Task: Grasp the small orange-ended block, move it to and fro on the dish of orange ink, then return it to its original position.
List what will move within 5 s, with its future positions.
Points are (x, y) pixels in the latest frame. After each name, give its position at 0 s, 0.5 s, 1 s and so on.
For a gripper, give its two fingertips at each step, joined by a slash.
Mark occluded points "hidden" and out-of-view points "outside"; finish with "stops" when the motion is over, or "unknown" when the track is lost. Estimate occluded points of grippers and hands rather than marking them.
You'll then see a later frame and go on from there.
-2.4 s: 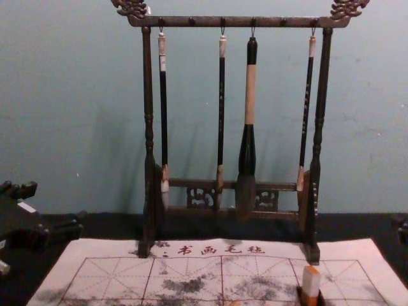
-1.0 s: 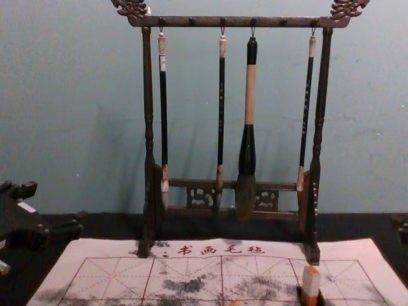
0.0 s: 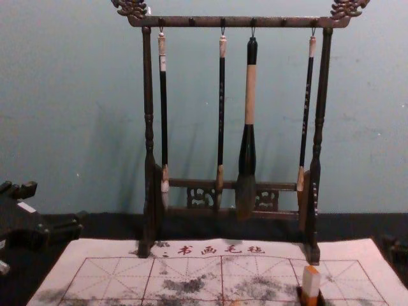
small orange-ended block: (310, 291) (310, 291) (310, 291) (310, 291) (310, 291) (310, 291) (310, 291) (310, 292) (309, 289) (312, 265) (304, 242)
robot's right gripper: (387, 238)/outside (342, 282)/(385, 254) (294, 283)/(339, 260) (276, 280)/(322, 259) (272, 287)/(318, 265) (272, 289)/(318, 267) (274, 287)/(315, 268) (285, 282)/(305, 272) (294, 279)/(300, 276) (295, 267)/(301, 264) (299, 211)/(305, 209)

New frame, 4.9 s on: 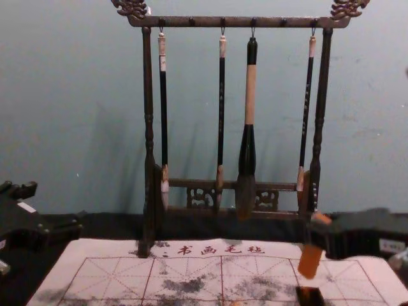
small orange-ended block: (314, 246) (267, 226) (221, 266) (218, 287) (219, 293) (222, 295) (231, 298) (238, 300) (240, 305) (222, 305) (214, 302)
robot's right gripper: (301, 223)/(307, 220) (253, 203)/(258, 199) (204, 245)/(208, 239) (200, 270)/(204, 264) (200, 277)/(205, 272) (203, 281)/(208, 276) (209, 283)/(213, 277) (220, 289)/(224, 284) (219, 298)/(223, 292) (200, 301)/(204, 294) (188, 292)/(192, 287)

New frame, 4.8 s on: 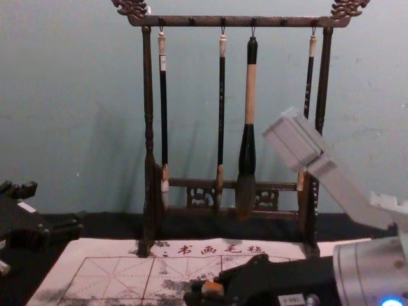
small orange-ended block: (212, 305) (218, 299) (226, 299) (234, 303) (226, 305) (212, 305) (217, 301) (232, 296) (242, 303) (224, 305) (210, 305)
robot's right gripper: (191, 297)/(195, 291) (194, 285)/(198, 280) (214, 282)/(218, 277) (220, 293)/(224, 287) (204, 302)/(208, 296) (189, 301)/(193, 295) (195, 286)/(199, 281) (214, 283)/(218, 277) (221, 295)/(225, 289) (202, 302)/(206, 296) (186, 303)/(190, 297)

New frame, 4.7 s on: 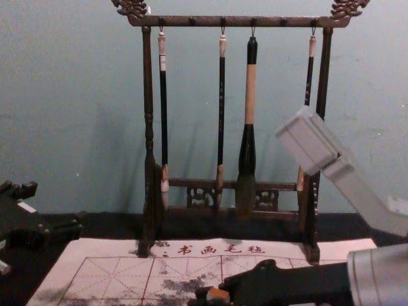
small orange-ended block: (217, 305) (205, 305) (214, 300) (223, 281) (232, 263) (260, 259) (293, 259) (325, 259) (324, 271) (322, 275) (320, 284)
robot's right gripper: (194, 304)/(198, 298) (185, 297)/(189, 291) (196, 288)/(201, 282) (206, 284)/(210, 279) (214, 245)/(219, 241) (248, 201)/(253, 199) (298, 206)/(303, 204) (311, 235)/(317, 232) (311, 248)/(317, 245) (307, 251)/(312, 249) (305, 263)/(310, 261)

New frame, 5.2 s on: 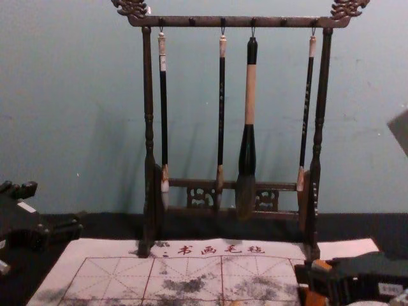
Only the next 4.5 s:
robot's right gripper: (302, 271)/(307, 268) (299, 278)/(305, 275) (299, 279)/(305, 275) (288, 283)/(310, 270) (278, 289)/(320, 266) (277, 252)/(320, 231) (325, 213)/(376, 192) (338, 246)/(389, 224) (337, 250)/(387, 228) (337, 250)/(387, 228)

